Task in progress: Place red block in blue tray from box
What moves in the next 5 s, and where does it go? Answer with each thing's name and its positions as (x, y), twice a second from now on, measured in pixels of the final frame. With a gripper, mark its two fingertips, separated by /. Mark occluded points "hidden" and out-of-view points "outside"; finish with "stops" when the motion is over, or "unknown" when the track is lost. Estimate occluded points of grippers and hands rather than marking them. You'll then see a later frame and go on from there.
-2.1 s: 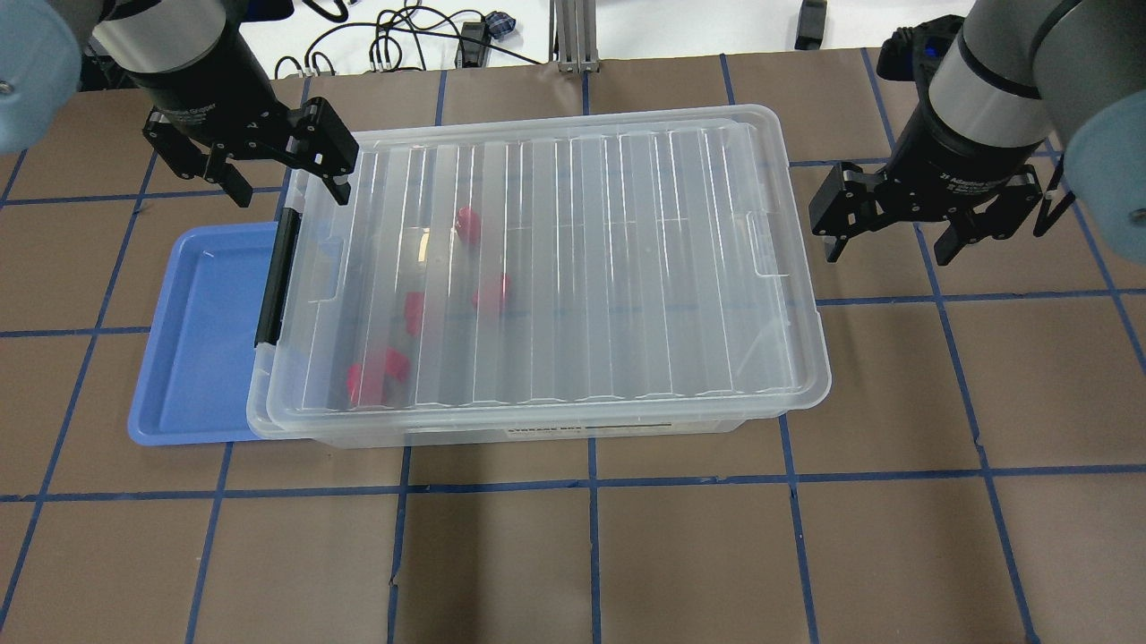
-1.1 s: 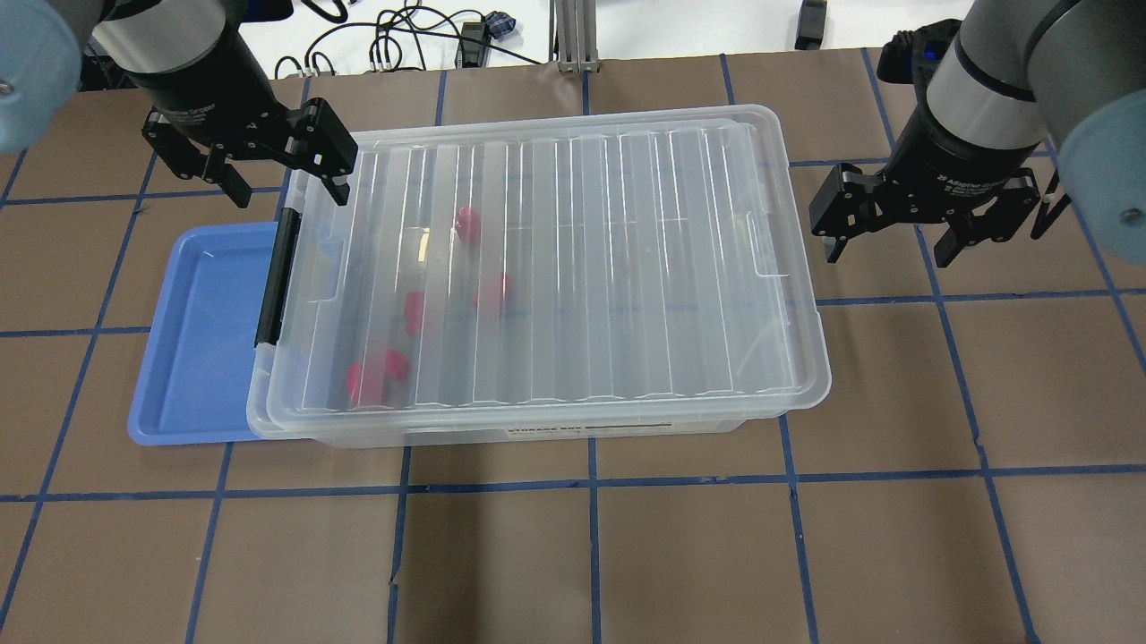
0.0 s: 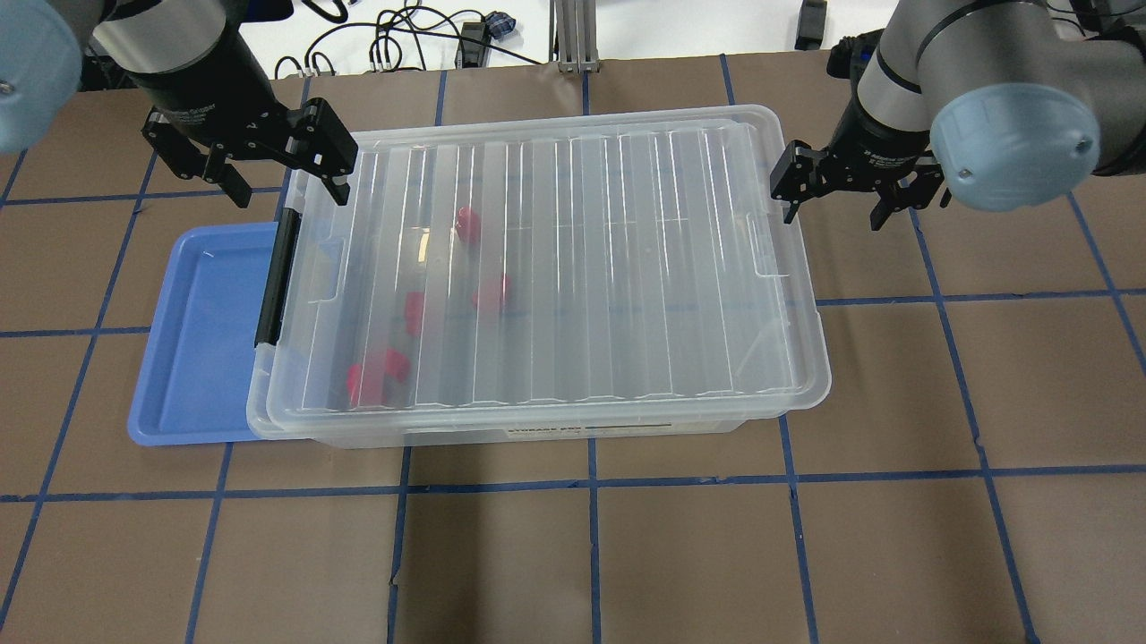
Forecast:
clear plastic box lid: (543, 267) (543, 267) (545, 267) (582, 265) (634, 262) (673, 260) (700, 259) (723, 257) (738, 256) (750, 255) (754, 254)
robot's right gripper: (790, 216)/(870, 222) (776, 224)/(852, 231) (783, 226)/(859, 232) (820, 225)/(897, 225) (868, 222)/(946, 216) (906, 218)/(985, 206) (934, 217)/(1012, 201) (952, 214)/(1031, 193) (962, 214)/(1042, 191) (983, 212)/(1063, 187) (990, 196)/(1072, 170)

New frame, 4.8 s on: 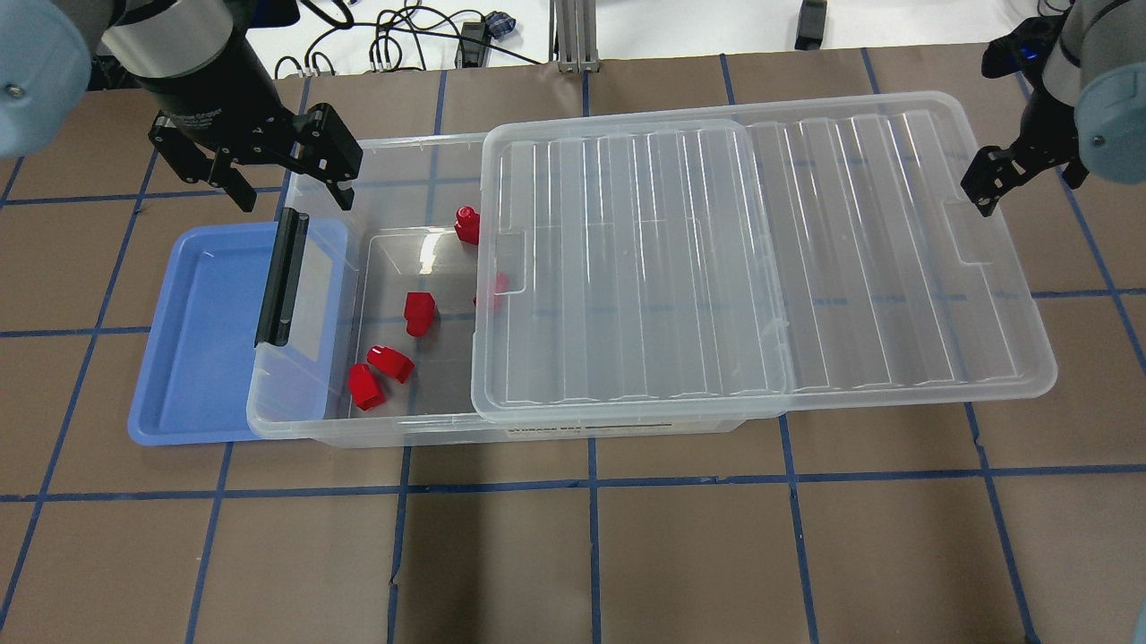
red block: (419, 313) (419, 313) (419, 313) (419, 313) (418, 315) (417, 317) (408, 308) (391, 276) (344, 229) (233, 225) (195, 260)
robot's left gripper: (256, 203)/(346, 201) (296, 232)/(377, 231) (343, 276)/(413, 276) (360, 282)/(424, 286) (373, 300)/(434, 305) (385, 314)/(438, 318) (405, 312)/(427, 313) (394, 277)/(417, 279) (344, 227)/(370, 229) (221, 209)/(249, 209) (170, 277)/(194, 276)
robot's right gripper: (986, 206)/(1068, 180) (998, 174)/(1086, 150) (997, 138)/(1095, 128) (994, 140)/(1090, 131) (994, 142)/(1090, 133) (996, 141)/(1093, 133) (999, 144)/(1096, 136) (1000, 144)/(1098, 136) (998, 145)/(1096, 137) (997, 157)/(1093, 149) (1011, 164)/(1107, 156)

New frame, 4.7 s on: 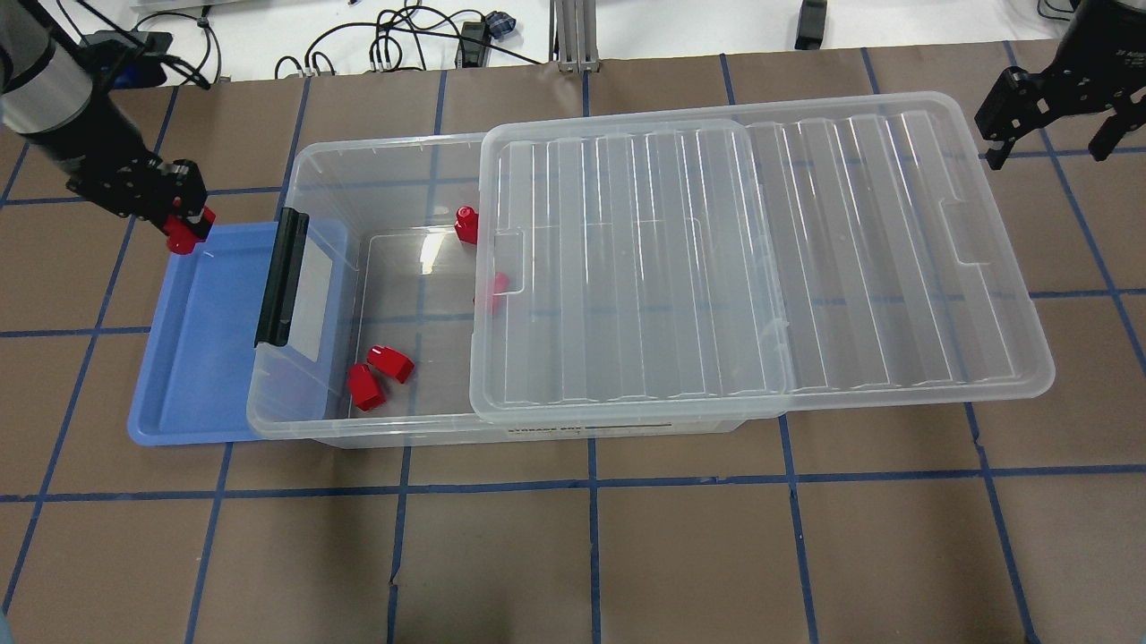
clear plastic box lid: (754, 254) (754, 254) (754, 254) (754, 254) (754, 254) (754, 254) (753, 254) (738, 255) (699, 258) (661, 261) (622, 262)
red block: (186, 231) (201, 278) (216, 323) (233, 338) stops
robot's left gripper: (180, 233)/(206, 233) (187, 297)/(209, 295) (208, 323)/(230, 322) (187, 305)/(240, 306) (171, 255)/(238, 254) (233, 209)/(322, 210) (243, 201)/(333, 202) (235, 206)/(328, 202) stops
robot's right gripper: (997, 161)/(1092, 153) (1024, 169)/(1119, 161) (1052, 186)/outside (1056, 200)/outside (1044, 213)/(1133, 206) (1030, 224)/(1117, 218) (1021, 233)/(1105, 228) (1010, 235)/(1093, 230) (965, 232)/(1046, 226) (915, 230)/(995, 226) (882, 234)/(961, 234)

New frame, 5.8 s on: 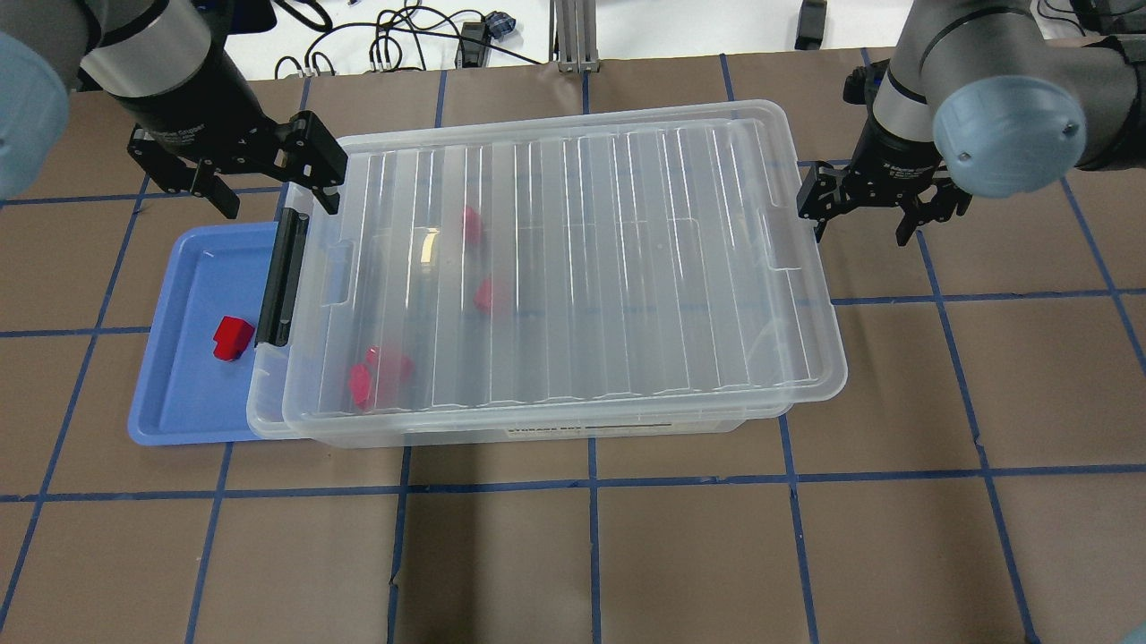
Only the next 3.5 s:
robot's right gripper: (818, 235)/(896, 239) (806, 236)/(883, 240) (807, 229)/(886, 232) (831, 184)/(919, 188) (833, 161)/(928, 171) (798, 171)/(895, 179) (803, 182)/(903, 189) (809, 186)/(911, 192)

